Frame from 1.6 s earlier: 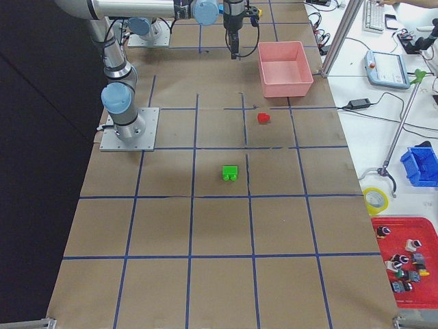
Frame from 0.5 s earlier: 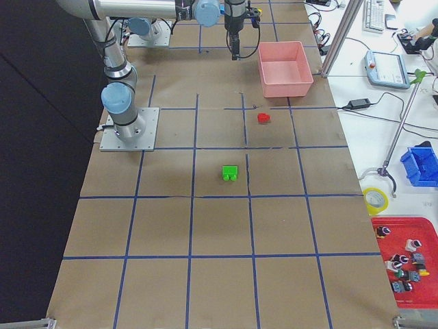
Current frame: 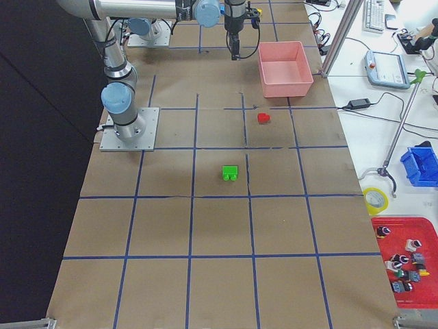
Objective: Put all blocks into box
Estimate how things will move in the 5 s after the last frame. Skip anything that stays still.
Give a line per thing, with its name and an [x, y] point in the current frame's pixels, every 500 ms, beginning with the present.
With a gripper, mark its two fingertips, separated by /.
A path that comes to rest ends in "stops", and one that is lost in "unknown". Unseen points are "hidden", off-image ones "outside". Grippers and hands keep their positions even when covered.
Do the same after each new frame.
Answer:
robot's left gripper: outside outside outside outside outside outside [229, 1]/[222, 7] [228, 9]/[222, 14] [227, 11]/[221, 16] stops
robot's right gripper: [232, 48]/[234, 61] [235, 48]/[237, 61] [236, 48]/[239, 61] [240, 62]/[244, 76] [244, 91]/[249, 107] [243, 121]/[245, 139] [238, 144]/[238, 162] [234, 151]/[234, 169] [231, 159]/[232, 177] [230, 162]/[230, 179] [228, 164]/[229, 182]

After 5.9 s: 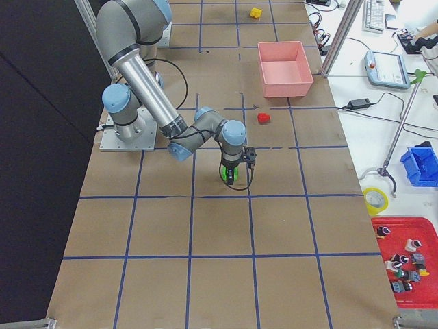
green block: [230, 173] [233, 173] [236, 174] [246, 166] [260, 150] [270, 129] [278, 106] [286, 84] [291, 58] [290, 55] [285, 61]
blue block: hidden hidden [277, 4] [279, 17] [282, 39] [281, 50] [280, 57] [279, 65] stops
robot's left gripper: outside outside outside [283, 13]/[284, 18] [284, 34]/[286, 39] [284, 48]/[286, 53] [283, 46]/[287, 53] [283, 24]/[288, 31] outside/[283, 6] outside outside
robot's right gripper: [228, 167]/[228, 184] [228, 170]/[229, 182] [230, 171]/[231, 182] [240, 169]/[240, 181] [255, 153]/[255, 166] [269, 126]/[270, 138] [274, 112]/[274, 123] [283, 85]/[283, 95] [289, 58]/[288, 67] [286, 53]/[285, 62] [285, 49]/[283, 62]

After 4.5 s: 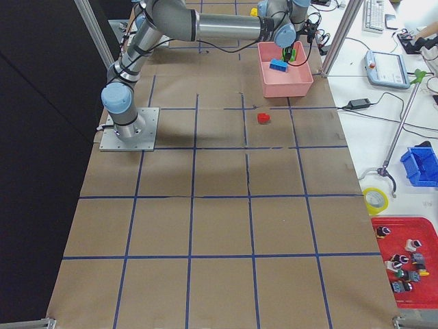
green block: [289, 55] [285, 62] [280, 68] hidden hidden hidden [279, 71] stops
red block: [264, 118] [264, 118] [264, 118] [264, 118] [264, 118] [264, 118] [264, 118] [266, 116] [269, 113] [274, 106] [282, 95]
yellow block: [256, 13] [256, 13] [256, 13] [256, 13] [256, 13] [256, 13] [256, 13] [257, 8] [259, 2] [266, 3] [275, 8]
robot's left gripper: outside outside outside [258, 2]/[252, 8] [259, 10]/[254, 16] [260, 13]/[254, 19] [258, 15]/[254, 19] [258, 15]/[254, 19] [260, 9]/[256, 13] outside outside/[277, 1]
robot's right gripper: [286, 53]/[285, 62] [285, 48]/[283, 62] [291, 54]/[291, 68] [294, 73]/[295, 86] [282, 91]/[283, 103] [272, 106]/[273, 117] [261, 113]/[262, 124] [258, 116]/[258, 124] [260, 117]/[260, 122] [268, 109]/[268, 113] [274, 100]/[274, 105]

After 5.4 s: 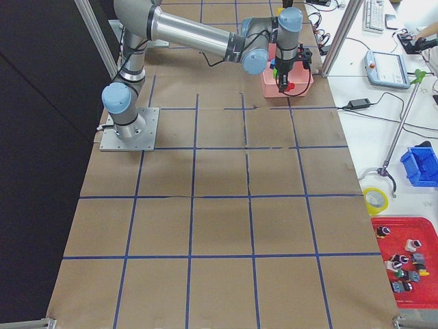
red block: [288, 86] [288, 77] [288, 67] [288, 57] [289, 55] [291, 55] [292, 56] hidden hidden hidden hidden
yellow block: [283, 12] hidden hidden hidden hidden hidden hidden [282, 57] stops
robot's left gripper: [283, 11]/[284, 15] [286, 38]/[289, 44] [284, 42]/[289, 50] [283, 22]/[287, 29] outside/[272, 7] outside outside outside stops
robot's right gripper: [280, 88]/[280, 94] [283, 76]/[282, 82] [280, 63]/[279, 69] [280, 54]/[279, 61] [282, 52]/[280, 60] [284, 47]/[280, 64] [282, 57]/[282, 74] [269, 61]/[272, 76] [244, 51]/[247, 66] [228, 57]/[229, 70] [225, 50]/[225, 62]

